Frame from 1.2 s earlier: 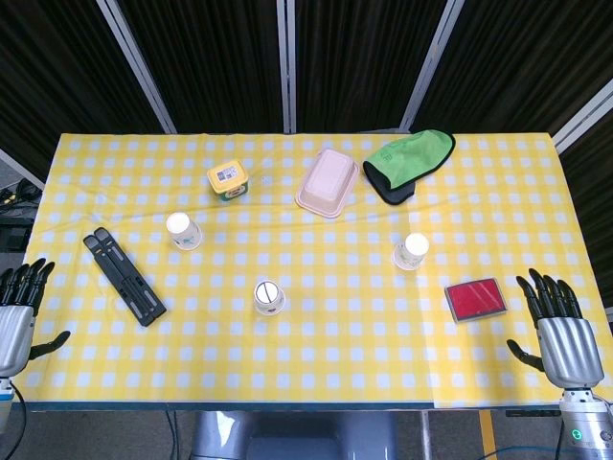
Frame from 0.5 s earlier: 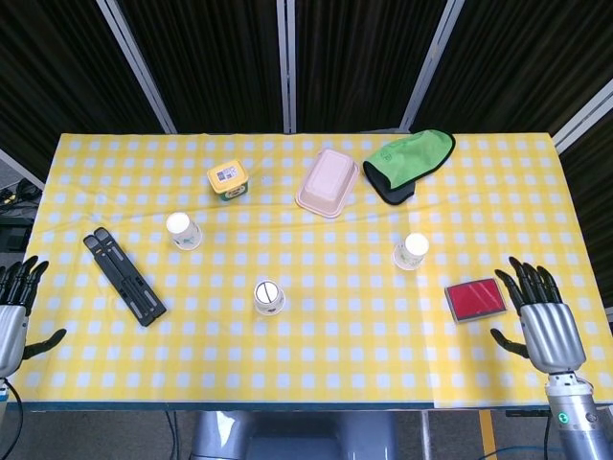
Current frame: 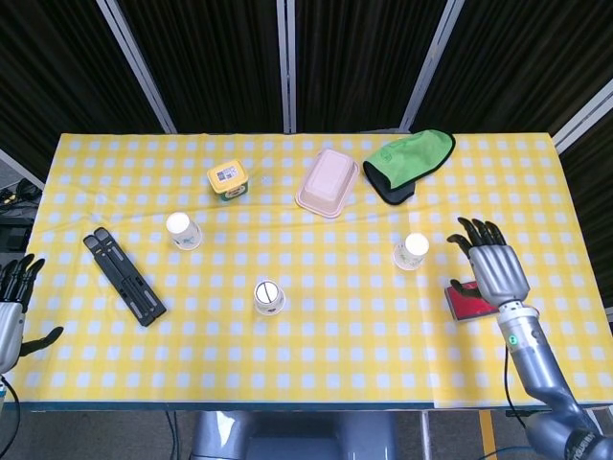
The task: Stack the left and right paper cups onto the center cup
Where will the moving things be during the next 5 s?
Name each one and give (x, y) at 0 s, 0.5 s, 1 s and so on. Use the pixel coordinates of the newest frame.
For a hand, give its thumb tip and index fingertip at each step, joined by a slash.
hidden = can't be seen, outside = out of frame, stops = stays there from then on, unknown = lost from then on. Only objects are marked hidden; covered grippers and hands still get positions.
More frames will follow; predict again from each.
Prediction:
white paper cup: (411, 251) (411, 251) (411, 251) (409, 251) (389, 258) (337, 279) (288, 293) (275, 294) (267, 295) stops
left robot hand: (62, 328)/(44, 260) (64, 328)/(47, 259) (66, 326)/(50, 258) (68, 326)/(53, 258) (69, 326)/(54, 258) (69, 327)/(54, 259) (67, 327)/(51, 259) (69, 327)/(54, 259) (72, 328)/(57, 260) (72, 328)/(58, 260) (80, 327)/(68, 260)
right robot hand: (452, 281)/(448, 240) (434, 267)/(428, 230) (428, 262)/(422, 228) (421, 260)/(416, 231) (401, 266)/(395, 239) (352, 289)/(341, 260) (304, 304)/(290, 275) (291, 304)/(276, 276) (285, 305)/(269, 274) (313, 304)/(292, 255) (419, 310)/(410, 253)

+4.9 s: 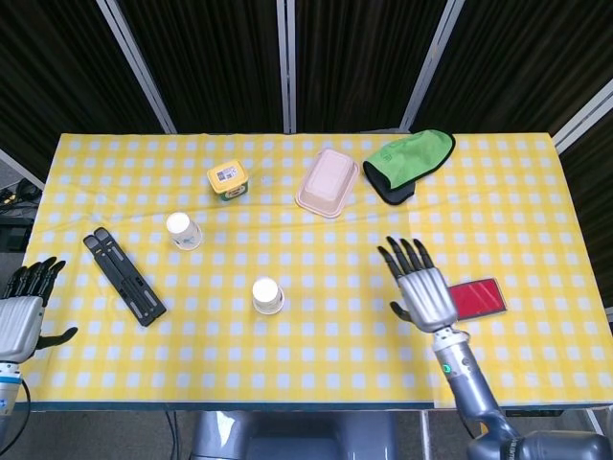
white paper cup: (183, 231) (183, 231) (183, 231) (183, 231) (183, 231) (184, 231) (191, 227) (233, 256) (251, 287) (266, 294) (267, 294)
left robot hand: (77, 329)/(64, 262) (103, 298)/(100, 236) (137, 253)/(145, 200) (161, 232)/(170, 191) (173, 238)/(183, 204) (180, 239)/(188, 214) (184, 236)/(193, 210) (220, 267)/(237, 241) (237, 296)/(257, 274) (253, 303)/(282, 271) (234, 295)/(263, 235)
right robot hand: (392, 304)/(378, 247) (460, 314)/(462, 255) (484, 311)/(493, 251) (490, 308)/(502, 247) (493, 307)/(507, 245) (493, 308)/(508, 246) (492, 309)/(507, 246) (492, 310)/(508, 247) (496, 309)/(511, 246) stops

